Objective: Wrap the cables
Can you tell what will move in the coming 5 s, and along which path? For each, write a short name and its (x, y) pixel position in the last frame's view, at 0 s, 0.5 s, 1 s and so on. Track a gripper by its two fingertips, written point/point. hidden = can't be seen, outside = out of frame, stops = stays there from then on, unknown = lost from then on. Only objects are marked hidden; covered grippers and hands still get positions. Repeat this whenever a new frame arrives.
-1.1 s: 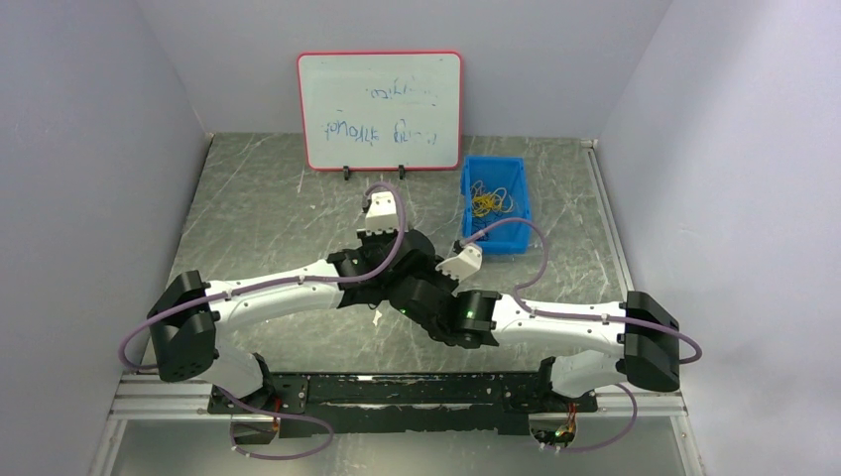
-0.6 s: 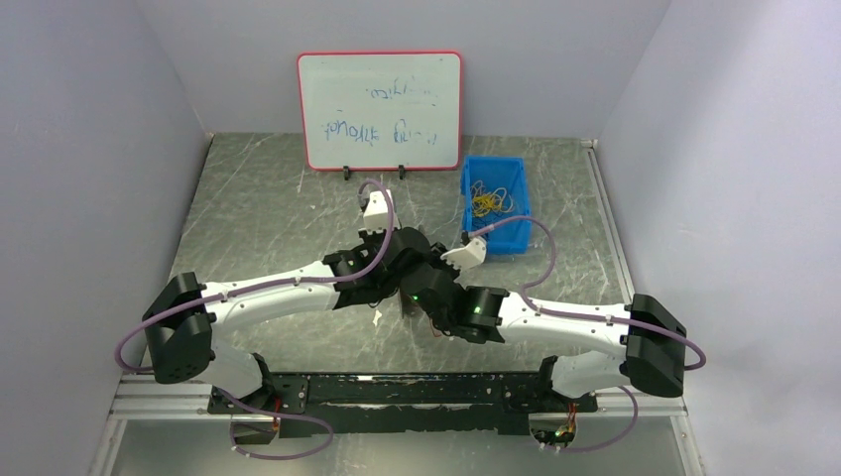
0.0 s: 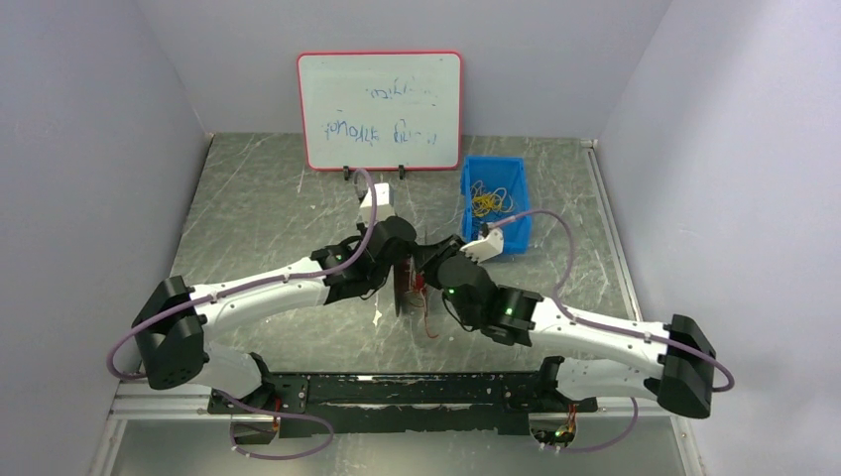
dark grey spool with red cable: (411, 275) (401, 274) (387, 268) (389, 262) (398, 265) (403, 267) (405, 269) stops
robot's left gripper: (398, 235)/(399, 235) (382, 236)/(383, 236) (365, 234)/(366, 233) (361, 233)/(362, 232) (373, 239)/(373, 239) (379, 244)/(381, 242) (380, 251)/(383, 246) (374, 254)/(380, 249) (363, 253)/(371, 248) (353, 249)/(363, 244) (344, 236)/(359, 228)
robot's right gripper: (415, 246)/(421, 250) (429, 234)/(437, 237) (434, 266)/(446, 266) (438, 298)/(454, 297) (442, 304)/(458, 303) (442, 306)/(458, 305) (441, 303)/(458, 303) (441, 303)/(458, 303) (441, 303)/(458, 303) (445, 301)/(463, 301) (453, 276)/(474, 276)

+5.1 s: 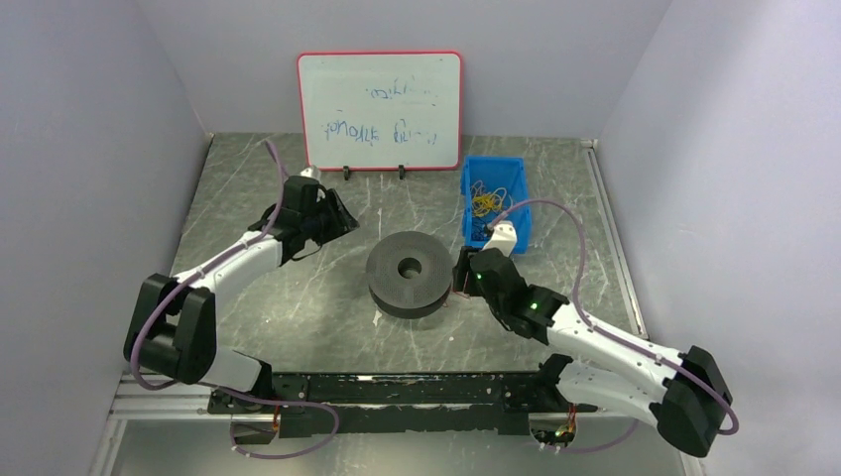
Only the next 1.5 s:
robot's left gripper: (343, 232)/(358, 225) (355, 215)/(380, 214) (329, 191)/(369, 198) (313, 215)/(352, 225)
robot's right gripper: (455, 269)/(476, 269) (455, 225)/(482, 229) (468, 216)/(507, 222) (485, 214)/(526, 221)

